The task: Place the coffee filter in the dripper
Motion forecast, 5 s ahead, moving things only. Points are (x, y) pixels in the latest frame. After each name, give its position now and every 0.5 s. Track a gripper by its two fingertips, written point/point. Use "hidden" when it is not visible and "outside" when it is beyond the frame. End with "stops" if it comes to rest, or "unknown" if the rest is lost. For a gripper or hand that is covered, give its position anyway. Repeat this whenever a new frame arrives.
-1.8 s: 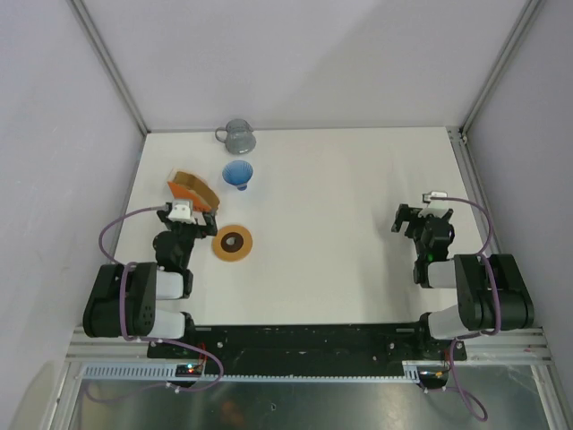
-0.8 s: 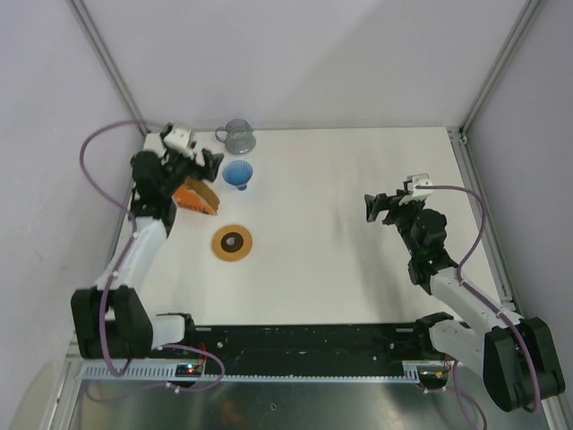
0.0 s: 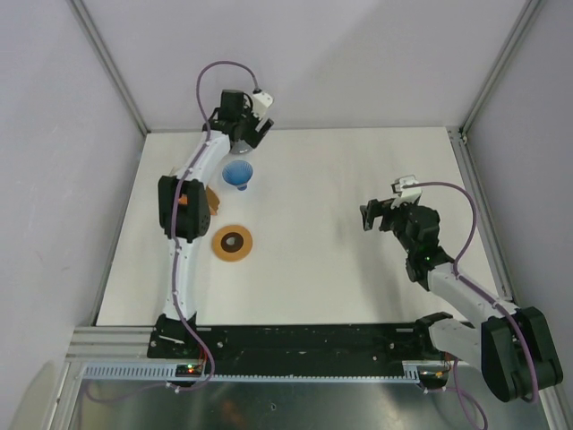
glass coffee server: (237, 137) (237, 137) (237, 138) (252, 139) (299, 154) (305, 207) (304, 223) stops
robot's left gripper: (239, 120)/(259, 137) (238, 126)/(253, 139) (247, 136)/(250, 139) (261, 140)/(261, 140) (314, 145)/(314, 145) (319, 219)/(319, 219) (318, 229)/(318, 229) (311, 215)/(324, 237) (255, 160)/(275, 177) (210, 226)/(223, 232) (226, 231)/(235, 236)
robot's right gripper: (361, 206)/(390, 199) (362, 209)/(390, 203) (363, 211)/(392, 204) (364, 211)/(393, 204) (370, 203)/(400, 198) (374, 201)/(405, 199) (373, 202)/(403, 199) (371, 203)/(402, 200) (368, 204)/(398, 200) stops

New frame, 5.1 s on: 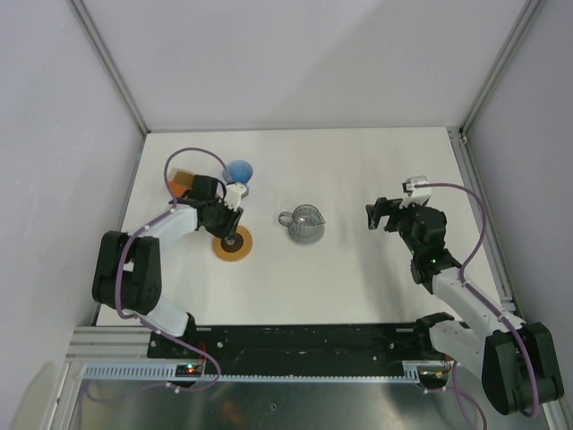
wooden dripper ring: (232, 243) (232, 243) (232, 243) (233, 242) (240, 216) (288, 203) (307, 213) stops
robot's left gripper: (227, 231)/(235, 236) (231, 233)/(235, 236) (225, 235)/(230, 238) (230, 237)/(230, 237) (236, 215)/(236, 215) (287, 184)/(287, 184) (310, 209)/(310, 209) (308, 208)/(308, 208) (306, 202)/(310, 214) (304, 181)/(311, 199) (237, 136)/(255, 148)

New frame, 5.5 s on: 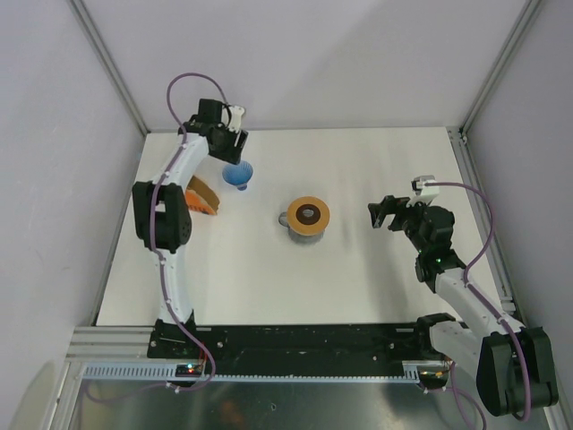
blue ribbed dripper cone: (237, 175) (236, 174) (240, 174) (249, 166) (287, 164) (301, 177) (308, 188) (309, 199) stops
robot's left gripper: (221, 155)/(239, 161) (222, 167)/(230, 170) (232, 167)/(232, 167) (240, 158)/(240, 158) (279, 153)/(279, 153) (295, 170)/(295, 170) (298, 183)/(298, 183) (300, 195)/(300, 195) (299, 199)/(299, 199) (298, 196)/(298, 196) (297, 192)/(297, 192)
robot's right gripper: (370, 204)/(398, 201) (370, 204)/(398, 201) (368, 198)/(395, 194) (332, 173)/(358, 163) (306, 169)/(330, 159) (310, 179)/(325, 174) (320, 184)/(320, 184) (322, 196)/(322, 196) (320, 199)/(320, 199) (319, 197)/(319, 197) (317, 193)/(317, 193)

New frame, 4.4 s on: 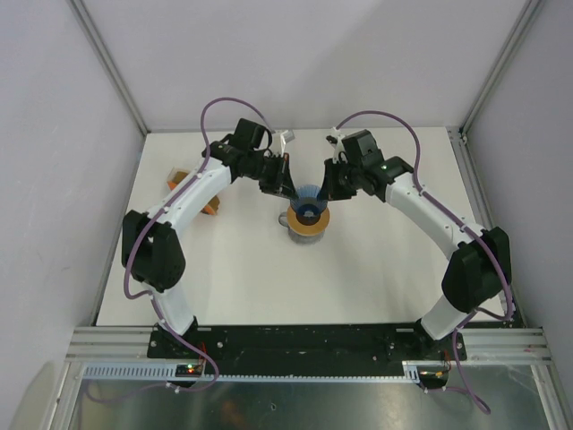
robot's left gripper: (298, 198)/(298, 198) (298, 192)/(298, 192) (297, 194)/(297, 194) (297, 195)/(297, 195) (298, 195)/(298, 195) (298, 196)/(298, 196) (298, 196)/(298, 196) (297, 194)/(299, 194) (289, 191)/(297, 192) (286, 186)/(294, 187) (294, 190)/(295, 191)

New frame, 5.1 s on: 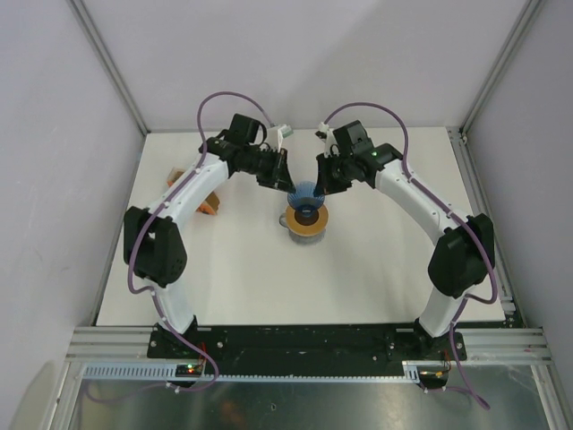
robot's left gripper: (295, 191)/(295, 191) (296, 192)/(296, 192) (297, 193)/(297, 193) (297, 194)/(297, 194) (297, 195)/(297, 195) (298, 197)/(298, 197) (297, 200)/(297, 200) (295, 194)/(300, 196) (284, 186)/(295, 190) (280, 184)/(291, 187) (225, 162)/(242, 171)
robot's right gripper: (317, 194)/(317, 194) (318, 194)/(318, 194) (319, 195)/(319, 195) (319, 195)/(319, 195) (319, 195)/(319, 195) (319, 196)/(319, 196) (318, 199)/(318, 199) (319, 198)/(319, 198) (317, 199)/(324, 198) (306, 187)/(331, 182) (313, 173)/(338, 160)

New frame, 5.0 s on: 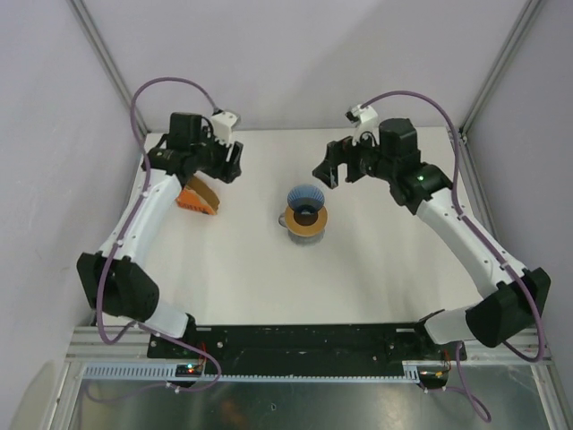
brown paper coffee filter: (197, 189) (197, 189) (197, 189) (197, 189) (198, 190) (201, 190) (207, 187) (220, 194) (235, 200) (237, 204) (237, 204)
robot's left gripper: (221, 163)/(239, 172) (180, 181)/(192, 194) (189, 182)/(195, 194) (195, 190)/(197, 198) (199, 195)/(199, 195) (202, 183)/(202, 183) (208, 175)/(208, 175) (219, 180)/(219, 180) (229, 183)/(229, 183) (231, 192)/(235, 197) (229, 188)/(254, 200)
robot's right gripper: (314, 172)/(338, 159) (317, 184)/(339, 169) (316, 188)/(339, 174) (317, 194)/(340, 181) (318, 195)/(340, 181) (318, 195)/(341, 181) (317, 193)/(339, 180) (311, 193)/(332, 178) (297, 192)/(318, 175) (275, 196)/(294, 177) (284, 199)/(305, 181)

